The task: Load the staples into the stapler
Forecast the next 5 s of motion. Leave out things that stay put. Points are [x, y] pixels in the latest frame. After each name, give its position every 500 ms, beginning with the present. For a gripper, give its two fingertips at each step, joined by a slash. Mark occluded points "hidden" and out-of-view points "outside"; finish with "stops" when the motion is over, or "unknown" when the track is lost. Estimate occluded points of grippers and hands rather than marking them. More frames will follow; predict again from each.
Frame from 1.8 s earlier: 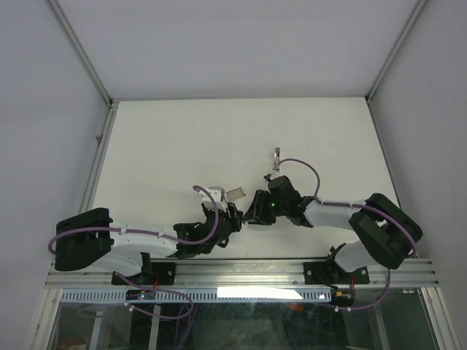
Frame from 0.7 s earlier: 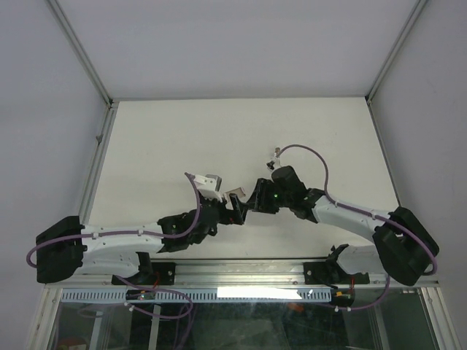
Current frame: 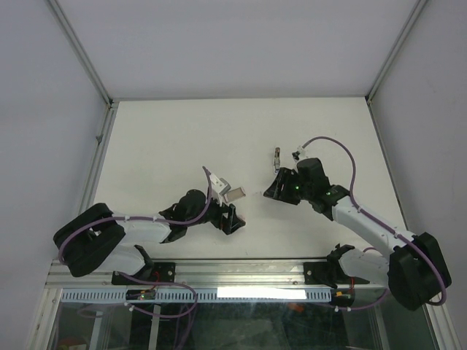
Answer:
pink stapler: [238, 220] [238, 220] [238, 220] [238, 220] [238, 220] [242, 221] [252, 220] [252, 221] [252, 219] [245, 204] hidden
robot's left gripper: [230, 209]/[245, 222] [233, 220]/[245, 233] [231, 221]/[240, 230] [235, 222]/[243, 231] [234, 225]/[242, 232] [236, 229]/[241, 234] [251, 222]/[255, 227] [250, 220]/[254, 226] [251, 219]/[255, 224] [237, 201]/[242, 204] [187, 160]/[193, 159]
robot's right gripper: [265, 194]/[274, 196] [266, 193]/[276, 196] [267, 193]/[277, 196] [269, 191]/[279, 194] [271, 191]/[280, 194] [264, 192]/[277, 197] [251, 210]/[263, 215] [253, 218]/[254, 218] [249, 214]/[257, 218] [261, 189]/[276, 192] [275, 180]/[295, 183]

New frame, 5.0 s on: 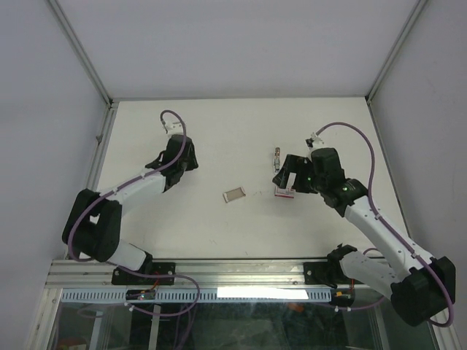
white stapler: [277, 160] [277, 160] [277, 160] [277, 160] hidden [277, 160] [265, 169] [243, 193] [233, 213] [233, 217] [233, 218]
robot's left gripper: [188, 160]/[194, 158] [185, 166]/[191, 164] [180, 165]/[197, 162] [177, 144]/[199, 139] [178, 150]/[200, 145] [178, 151]/[201, 146] [181, 157]/[202, 153] [192, 173]/[210, 172] [204, 181]/[220, 182] [213, 194]/[228, 195] [220, 201]/[234, 203]
robot's right gripper: [275, 180]/[295, 183] [275, 178]/[296, 182] [277, 179]/[298, 182] [274, 168]/[294, 169] [272, 167]/[285, 166] [275, 163]/[280, 163] [265, 163]/[271, 162] [241, 207]/[245, 204] [237, 224]/[240, 220] [239, 231]/[248, 220] [246, 230]/[256, 221]

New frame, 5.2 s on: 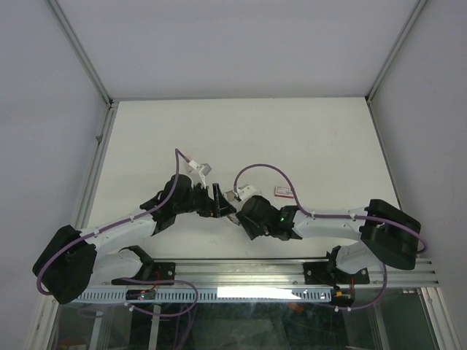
white stapler: [233, 218] [234, 219] [238, 222] [238, 223] [239, 223] [241, 222] [242, 222] [243, 222] [245, 222] [251, 222] [252, 223]
robot's left gripper: [222, 208]/[236, 209] [221, 214]/[234, 212] [221, 217]/[235, 215] [228, 216]/[242, 217] [234, 220]/[248, 222] [232, 209]/[246, 218] [233, 215]/[245, 232] [237, 224]/[245, 237] [242, 225]/[246, 230] [247, 225]/[251, 231] [250, 223]/[254, 229]
robot's right gripper: [248, 229]/[259, 220] [244, 226]/[257, 220] [249, 224]/[257, 225] [247, 224]/[253, 226] [247, 224]/[252, 225] [262, 218]/[267, 219] [270, 208]/[275, 210] [271, 205]/[276, 206] [270, 204]/[277, 206] [255, 210]/[268, 215] [250, 220]/[262, 226]

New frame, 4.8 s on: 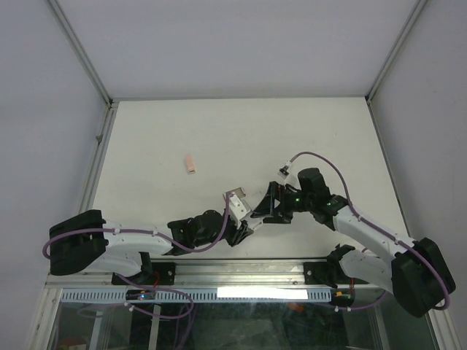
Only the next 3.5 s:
white stapler: [252, 223] [251, 224] [252, 223] [213, 179] hidden [179, 173] stops
robot's left gripper: [249, 224]/[253, 230] [250, 222]/[254, 228] [250, 222]/[254, 228] [227, 191]/[233, 194] [173, 172]/[179, 170] [170, 177]/[188, 171] [157, 160]/[178, 150] [120, 176]/[138, 161]
robot's right gripper: [251, 216]/[262, 221] [253, 222]/[254, 223] [248, 218]/[258, 225] [262, 186]/[278, 190] [275, 180]/[295, 183] [275, 179]/[295, 182] [274, 168]/[294, 171] [319, 166]/[339, 174]

